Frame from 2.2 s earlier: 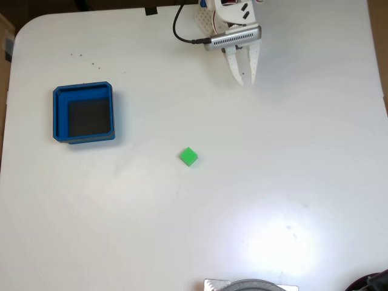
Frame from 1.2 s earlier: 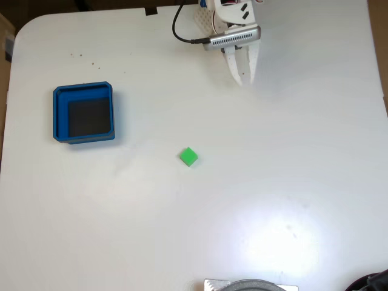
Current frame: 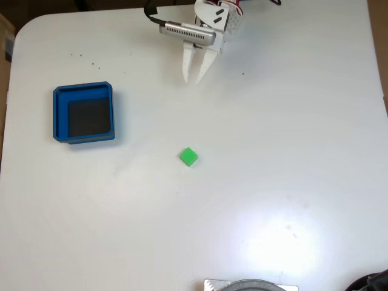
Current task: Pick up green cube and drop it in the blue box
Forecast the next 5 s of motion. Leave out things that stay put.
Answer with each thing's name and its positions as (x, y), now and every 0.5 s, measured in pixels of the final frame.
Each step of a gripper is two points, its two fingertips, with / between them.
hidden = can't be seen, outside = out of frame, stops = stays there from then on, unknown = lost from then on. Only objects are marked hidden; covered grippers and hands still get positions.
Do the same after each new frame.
gripper: (192, 83)/(189, 82) (190, 81)/(187, 80) (183, 97)/(180, 96) (182, 126)/(179, 125) (179, 142)/(176, 142) (180, 147)/(177, 146) (181, 150)/(178, 149) (190, 152)/(187, 151) (191, 152)/(189, 152) stops

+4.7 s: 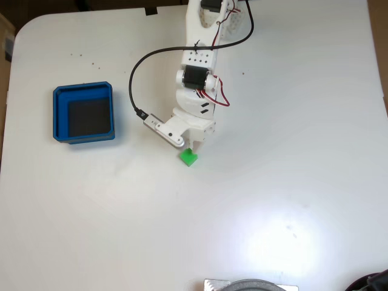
gripper: (194, 154)/(191, 153) (194, 154)/(185, 151) (194, 155)/(181, 150) (196, 155)/(181, 149) (201, 163)/(186, 158) (202, 164)/(186, 159) (197, 163)/(182, 158) (196, 168)/(182, 163) (196, 168)/(181, 163) (196, 168)/(186, 164) (189, 167)/(184, 164)

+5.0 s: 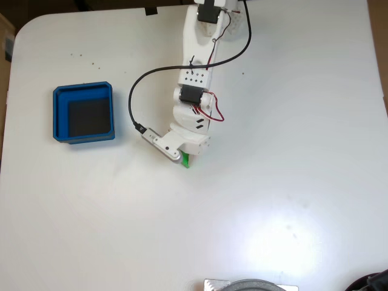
green cube: (185, 159) (182, 150) (179, 137) (163, 127) (132, 110) (99, 96) (86, 97) (73, 98) (74, 99) (77, 109) (82, 127)
gripper: (189, 167)/(184, 164) (186, 159)/(180, 156) (186, 145)/(179, 143) (166, 133)/(159, 131) (137, 119)/(130, 116) (88, 100)/(83, 95) (73, 97)/(69, 92) (68, 105)/(64, 100) stops

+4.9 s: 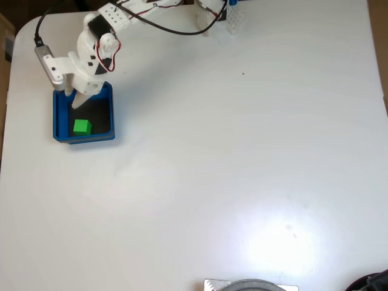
gripper: (71, 108)/(65, 102) (67, 104)/(62, 98) (57, 82)/(51, 75) (87, 61)/(82, 54) (122, 44)/(117, 37) (140, 42)/(135, 36) (142, 59)/(137, 53) (167, 74)/(160, 70) (206, 85)/(197, 84) (237, 85)/(228, 86) (238, 84)/(235, 84)

